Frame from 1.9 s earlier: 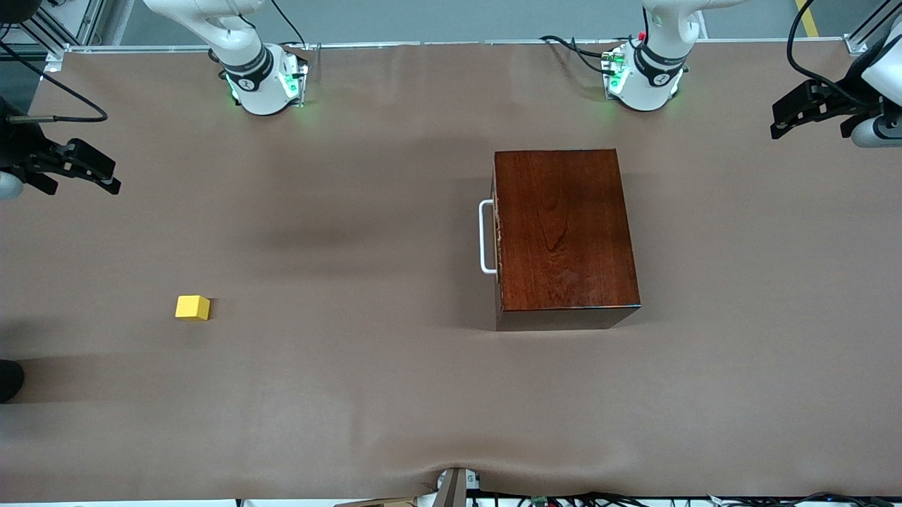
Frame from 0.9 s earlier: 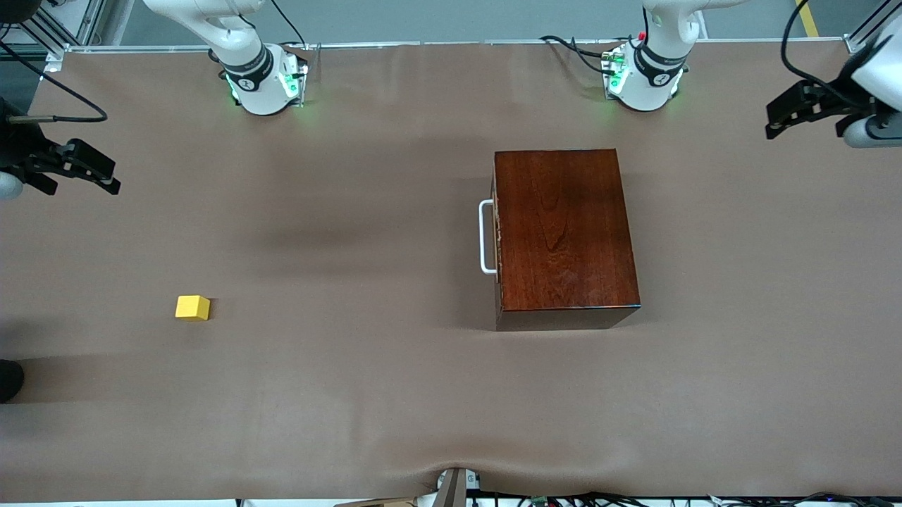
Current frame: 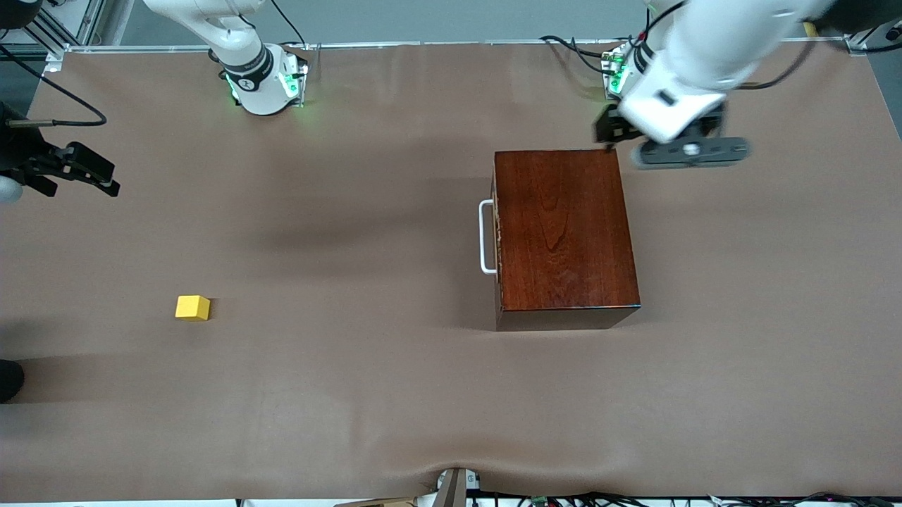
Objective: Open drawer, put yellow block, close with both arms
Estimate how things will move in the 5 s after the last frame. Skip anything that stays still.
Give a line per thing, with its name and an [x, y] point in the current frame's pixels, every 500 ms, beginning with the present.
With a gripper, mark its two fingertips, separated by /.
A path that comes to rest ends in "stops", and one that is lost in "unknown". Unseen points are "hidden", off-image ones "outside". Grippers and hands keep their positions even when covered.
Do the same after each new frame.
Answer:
wooden drawer with white handle: [550, 238] [550, 238] [550, 238] [550, 238] [550, 238] [550, 238] [550, 238] [550, 238] [540, 239] [525, 239] [506, 241]
robot's left gripper: [606, 148]/[664, 146] [505, 174]/[558, 167] [451, 205]/[496, 195] [440, 223]/[482, 212] [445, 230]/[483, 221] [447, 235]/[484, 227] [448, 237]/[484, 230] [447, 239]/[483, 232] [438, 242]/[475, 235] [419, 242]/[457, 235] [401, 241]/[440, 236]
robot's right gripper: [58, 192]/[115, 191] [63, 197]/[119, 197] [86, 216]/[139, 216] [100, 231]/[150, 232] [124, 260]/[171, 261] [162, 291]/[204, 281] [158, 316]/[198, 308] [165, 316]/[204, 310] [182, 313]/[205, 310] [184, 319]/[206, 316] [177, 321]/[200, 314]

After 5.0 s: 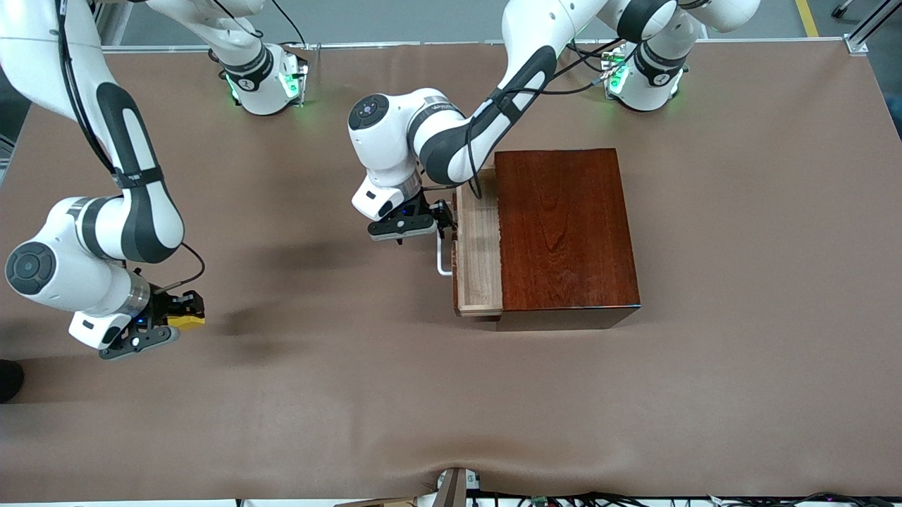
yellow block: [187, 313] [216, 328] [224, 337] [245, 327] [289, 303] [353, 274] [417, 238] [434, 241] [451, 243] [464, 245] [464, 245]
wooden drawer with white handle: [506, 241] [499, 241] [489, 241] stops
robot's left gripper: [401, 241]/[439, 236] [393, 243]/[432, 237] [381, 241]/[420, 237] [387, 236]/[427, 229] [407, 228]/[455, 216] [480, 254]/[530, 234] [605, 246]/[660, 232] [633, 245]/[690, 234] [669, 240]/[729, 234] [674, 224]/[734, 220] [656, 218]/[716, 217]
robot's right gripper: [177, 322]/[200, 314] [207, 338]/[226, 318] [218, 354]/[229, 327] [243, 344]/[245, 317] [289, 318]/[286, 291] [354, 286]/[349, 260] [421, 244]/[416, 219] [462, 248]/[458, 224] [470, 251]/[466, 228] [468, 257]/[463, 227] [471, 262]/[465, 223]

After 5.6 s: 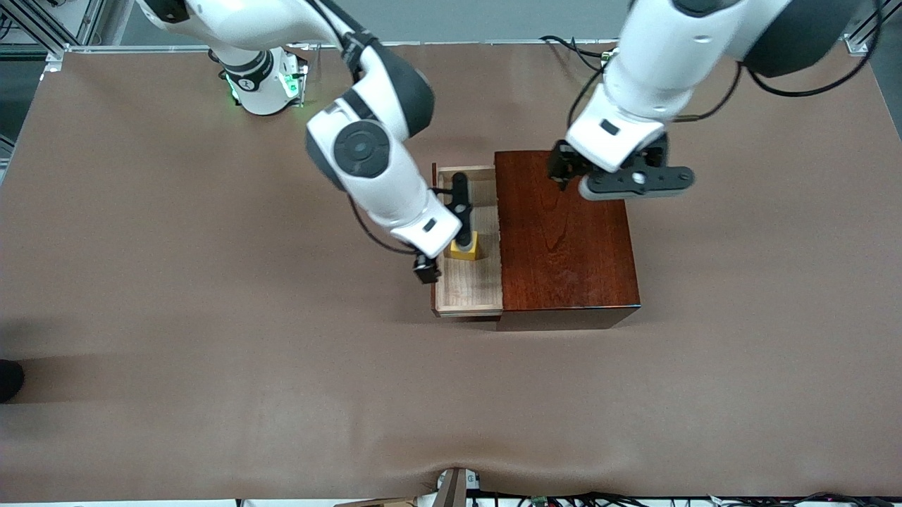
yellow block: [464, 245] [464, 245] [464, 245] [464, 245] [464, 245] [464, 245] [464, 245] [467, 244] [473, 242] [474, 242] [488, 241]
wooden drawer with white handle: [486, 241] [486, 241] [486, 241] [486, 241] [486, 241] [486, 241] [486, 241] [490, 240] [495, 240] [497, 239] [510, 239]
robot's left gripper: [561, 186]/[618, 183] [469, 186]/[521, 179] [405, 221]/[449, 207] [375, 232]/[412, 214] [374, 230]/[405, 208] [389, 226]/[416, 200] [397, 224]/[423, 196] [402, 222]/[427, 194] [411, 222]/[436, 193] [414, 221]/[438, 191] [424, 223]/[447, 191]
robot's right gripper: [436, 272]/[434, 228] [341, 308]/[352, 260] [256, 321]/[279, 272] [169, 310]/[206, 262] [112, 232]/[161, 194] [78, 199]/[131, 174] [59, 182]/[117, 173] [49, 170]/[108, 171] stops

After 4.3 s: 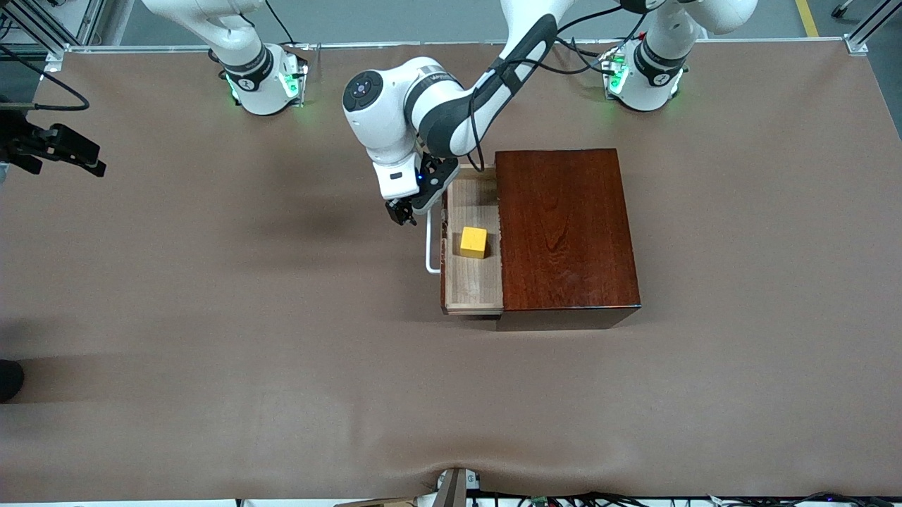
yellow block: [474, 242] [475, 241] [507, 241] hidden hidden hidden hidden hidden hidden hidden hidden
wooden drawer with white handle: [496, 239] [498, 238] [530, 239] [541, 239] [547, 238] stops
robot's left gripper: [412, 222]/[437, 192] [416, 221]/[440, 191] [448, 232]/[469, 199] [460, 233]/[481, 199] [469, 233]/[492, 198] [465, 234]/[488, 200] [457, 231]/[481, 198] [464, 229]/[487, 197] [466, 230]/[489, 198] [462, 232]/[487, 199] [502, 250]/[536, 217]

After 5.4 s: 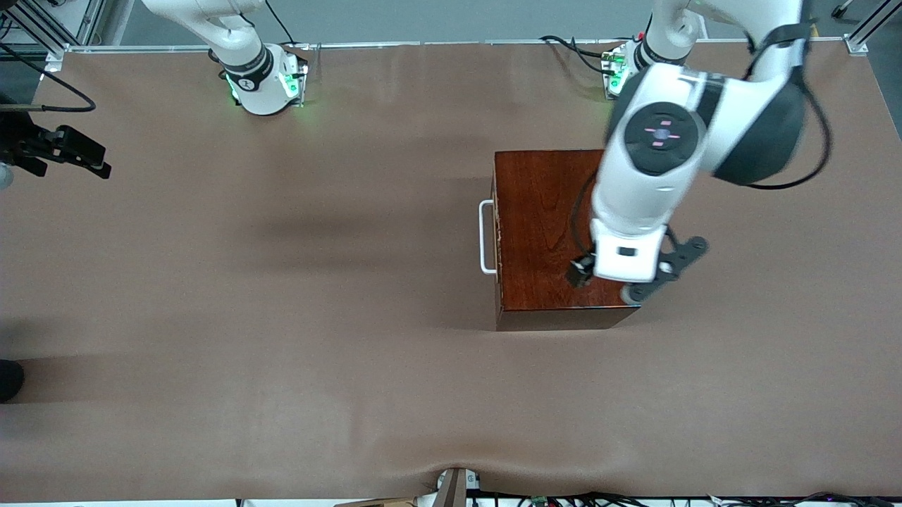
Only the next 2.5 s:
robot's left gripper: [581, 280]/[622, 250] [649, 285]/[697, 260] [709, 250]/[763, 231] [764, 193]/[823, 187] [770, 151]/[833, 148] [770, 147]/[834, 144]

